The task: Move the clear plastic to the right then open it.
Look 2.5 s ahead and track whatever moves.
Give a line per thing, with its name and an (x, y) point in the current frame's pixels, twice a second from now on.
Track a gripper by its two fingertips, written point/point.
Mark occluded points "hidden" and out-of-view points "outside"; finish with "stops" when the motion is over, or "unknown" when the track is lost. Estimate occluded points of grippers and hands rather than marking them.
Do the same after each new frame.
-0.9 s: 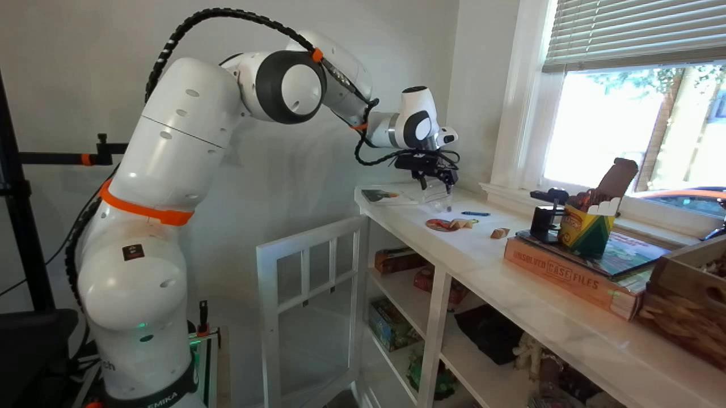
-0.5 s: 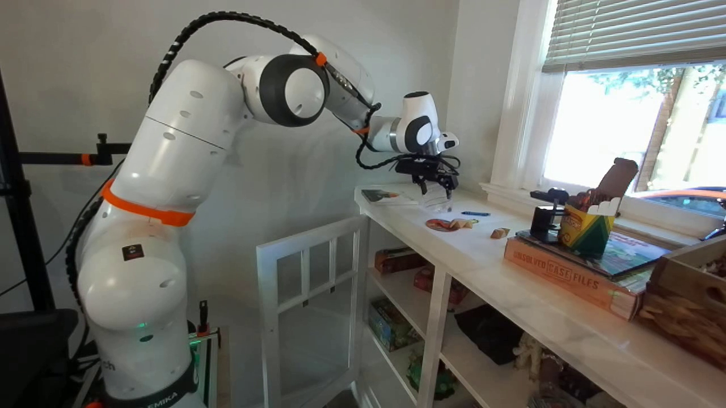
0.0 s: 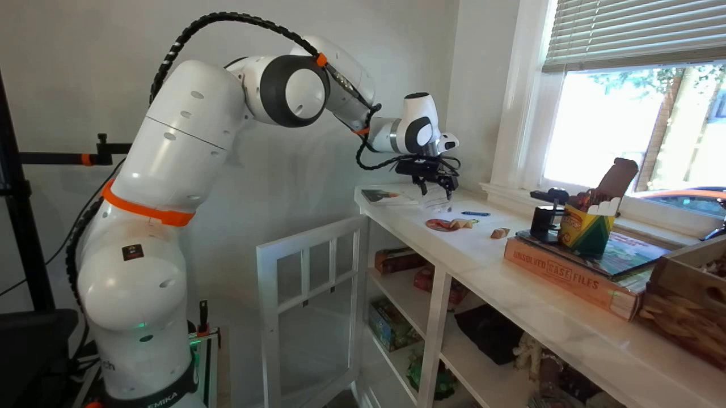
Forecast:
gripper: (450, 198)/(427, 195) (447, 199)/(430, 197) (441, 199)/(437, 198) (440, 196)/(440, 196) (441, 187)/(440, 187) (435, 173)/(434, 173)

